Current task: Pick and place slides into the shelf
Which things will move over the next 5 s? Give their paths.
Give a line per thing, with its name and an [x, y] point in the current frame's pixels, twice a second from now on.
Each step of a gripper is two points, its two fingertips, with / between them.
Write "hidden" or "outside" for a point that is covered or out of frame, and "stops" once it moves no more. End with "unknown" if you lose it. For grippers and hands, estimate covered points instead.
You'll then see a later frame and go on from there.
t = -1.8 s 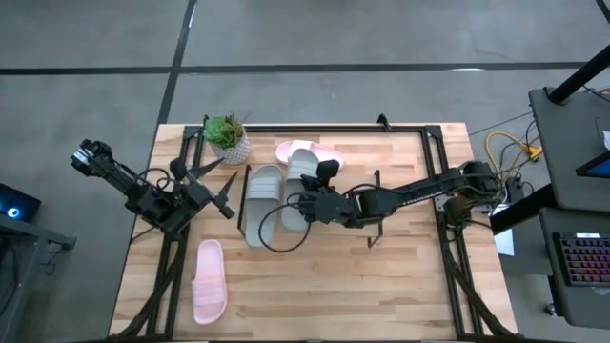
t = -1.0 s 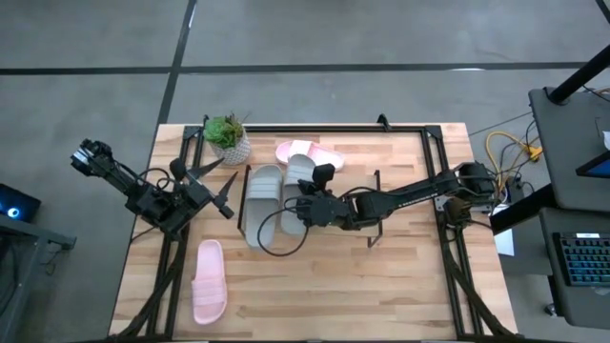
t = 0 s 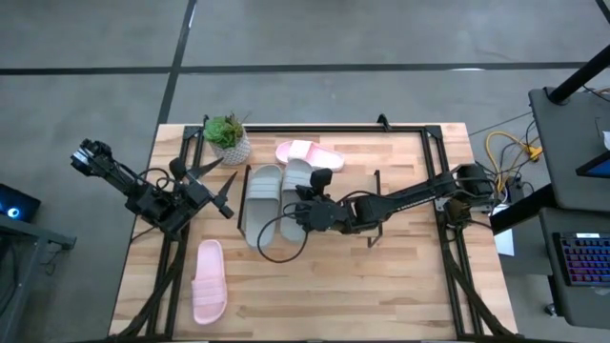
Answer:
robot's left gripper: [224, 159]/[236, 171] [223, 159]/[235, 171] [223, 159]/[235, 170] [223, 159]/[235, 171] [222, 160]/[234, 172] [223, 161]/[235, 173] [249, 192]/[254, 208] [247, 237]/[245, 252] [230, 260]/[230, 274] [210, 276]/[212, 289] [208, 271]/[211, 284]
robot's right gripper: [297, 186]/[297, 186] [296, 187]/[296, 186] [295, 190]/[297, 183] [292, 200]/[294, 190] [318, 208]/[319, 199] [348, 208]/[348, 200] stops

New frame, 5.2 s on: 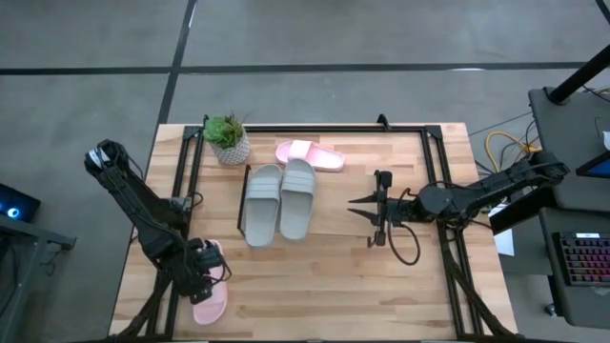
pink slide sandal: [210, 282] [210, 282] [210, 282] [210, 282] [209, 283] [208, 285] [209, 284] [223, 275] [230, 271] [235, 246] [242, 217]
robot's left gripper: [209, 275]/[211, 288] [206, 279]/[207, 290] [206, 282]/[207, 293] [206, 286]/[208, 296] [206, 291]/[207, 292] [205, 294]/[205, 294] [207, 293]/[207, 293] [218, 287]/[218, 287] [222, 284]/[222, 284] [232, 262]/[232, 262] [242, 232]/[242, 232]

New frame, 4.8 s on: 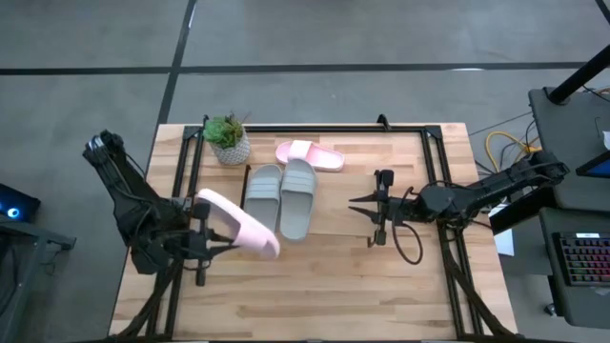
pink slide sandal: [239, 224] [246, 207] [266, 207] [267, 199] [267, 189] [266, 182] [268, 182] [273, 183] stops
robot's left gripper: [239, 244]/[239, 244] [252, 224]/[252, 224] [273, 222]/[273, 222] [277, 217]/[277, 217] [273, 202]/[273, 202] [269, 191]/[269, 191] [268, 192]/[268, 192] [274, 192]/[274, 192] [282, 190]/[282, 190] [278, 188]/[278, 188] [282, 192]/[282, 192]
robot's right gripper: [348, 206]/[348, 202] [348, 206]/[350, 193] [334, 212]/[336, 195] [327, 215]/[328, 197] [328, 219]/[328, 202] [330, 220]/[331, 208] [331, 213]/[331, 209] [328, 207]/[326, 207] [318, 203]/[316, 206] [319, 193]/[315, 195] [318, 195]/[314, 197]

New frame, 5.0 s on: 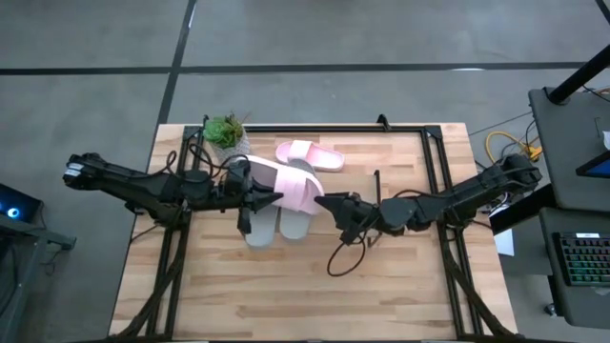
pink slide sandal: [277, 184] [281, 184] [280, 183] [293, 169] [306, 155] [332, 142] [347, 150] [349, 160] [347, 170] [346, 179] [345, 181]
robot's left gripper: [282, 192]/[282, 192] [283, 190]/[283, 190] [283, 189]/[283, 189] [282, 184]/[283, 191] [263, 162]/[267, 181] [252, 150]/[259, 167] [253, 146]/[262, 162] [268, 163]/[273, 181] [304, 167]/[306, 182] [323, 155]/[322, 169] [331, 154]/[328, 168]
robot's right gripper: [318, 195]/[314, 197] [317, 199]/[313, 201] [315, 199]/[315, 199] [317, 194]/[317, 193] [330, 184]/[330, 184] [343, 174]/[343, 174] [358, 183]/[359, 182] [360, 196]/[361, 195] [361, 202]/[362, 201] [364, 212]/[364, 211] [361, 215]/[361, 215]

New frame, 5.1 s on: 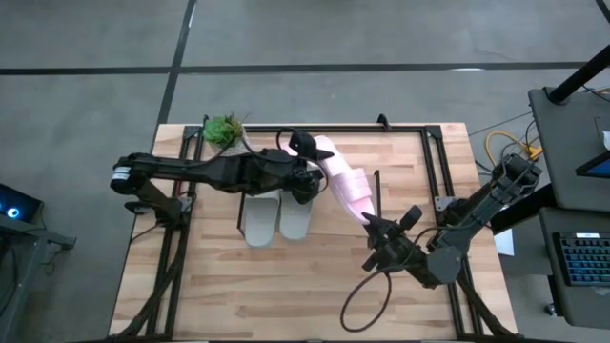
pink slide sandal: [345, 181] [345, 183] [342, 186] [338, 189] [339, 189] [340, 186] [335, 183] [329, 180] [314, 168] [299, 161] [299, 160]
robot's left gripper: [332, 154]/[329, 168] [333, 163]/[332, 167] [323, 160]/[322, 163] [324, 172]/[323, 175] [328, 176]/[327, 179] [325, 170]/[325, 173] [324, 169]/[323, 171] [315, 165]/[315, 168] [297, 157]/[297, 160] [283, 151]/[284, 154] [282, 150]/[283, 153]
robot's right gripper: [361, 215]/[361, 215] [361, 216]/[361, 215] [365, 229]/[370, 222] [365, 227]/[370, 220] [364, 227]/[370, 219] [390, 240]/[390, 232] [398, 210]/[401, 204] [366, 196]/[366, 189] [344, 161]/[345, 153] [309, 134]/[309, 126] [355, 78]/[357, 72]

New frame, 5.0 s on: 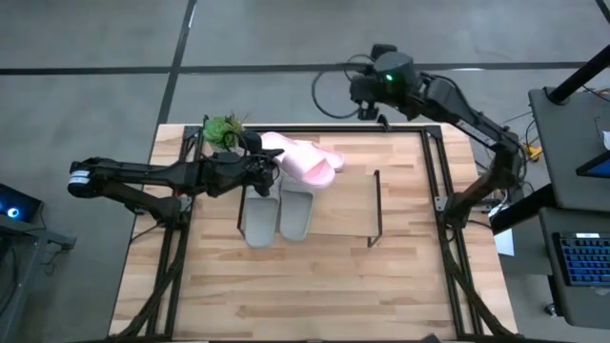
pink slide sandal: [299, 160] [304, 160] [307, 162] [310, 164] [311, 165] [311, 165] [323, 161] [336, 162] [350, 176] [352, 186] [356, 189]
robot's left gripper: [282, 150]/[283, 153] [289, 150]/[289, 152] [295, 152]/[295, 155] [297, 153]/[298, 155] [300, 154]/[300, 157] [300, 154]/[300, 157] [286, 136]/[291, 147] [256, 131]/[264, 144] [257, 139]/[264, 152] stops
robot's right gripper: [355, 78]/[357, 72] [344, 161]/[343, 155] [333, 176]/[332, 166] [327, 176]/[326, 166] [325, 175]/[324, 166] [324, 167]/[324, 167] [331, 153]/[331, 153] [346, 162]/[346, 162] [358, 172]/[358, 172] [356, 180]/[356, 180] [363, 191]/[363, 191]

